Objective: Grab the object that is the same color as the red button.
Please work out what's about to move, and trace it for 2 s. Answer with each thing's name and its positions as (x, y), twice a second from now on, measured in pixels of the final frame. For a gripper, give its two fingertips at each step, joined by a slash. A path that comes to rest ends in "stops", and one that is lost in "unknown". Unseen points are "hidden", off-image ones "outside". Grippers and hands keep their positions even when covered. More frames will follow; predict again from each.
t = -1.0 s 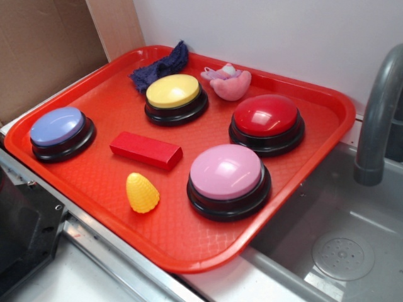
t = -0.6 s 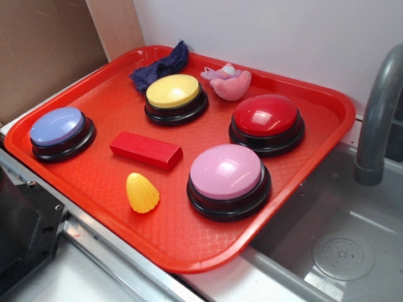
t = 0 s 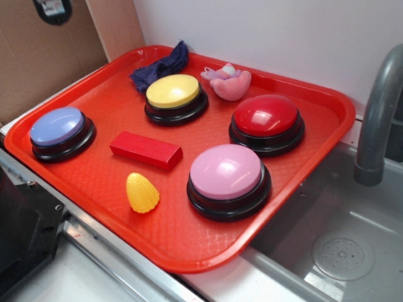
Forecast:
yellow toy corn: (142, 193) (142, 193) (142, 193) (144, 185) (147, 176)
robot's right gripper: (81, 1)/(79, 28) (139, 76)/(105, 106) (153, 100)/(117, 130) (163, 148)/(132, 178) (165, 150)/(143, 172)

